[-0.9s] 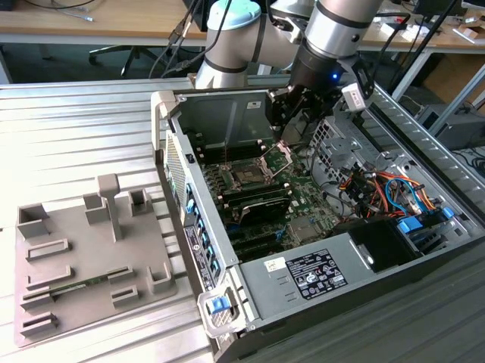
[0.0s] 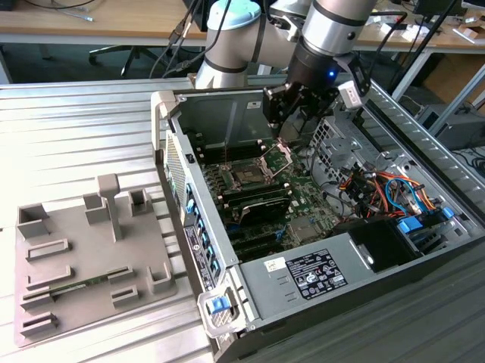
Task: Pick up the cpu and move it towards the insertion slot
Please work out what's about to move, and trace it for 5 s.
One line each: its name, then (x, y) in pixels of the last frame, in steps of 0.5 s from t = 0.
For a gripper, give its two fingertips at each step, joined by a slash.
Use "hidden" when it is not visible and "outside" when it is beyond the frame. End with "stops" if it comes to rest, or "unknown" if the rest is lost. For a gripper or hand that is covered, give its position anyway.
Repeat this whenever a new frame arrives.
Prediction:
black robot gripper: (276, 138)/(299, 134) (274, 137)/(298, 132) (273, 136)/(297, 131) (272, 135)/(296, 130) (271, 134)/(296, 129) (270, 133)/(294, 128) (269, 132)/(293, 127) (268, 131)/(293, 126) (269, 131)/(293, 127) stops

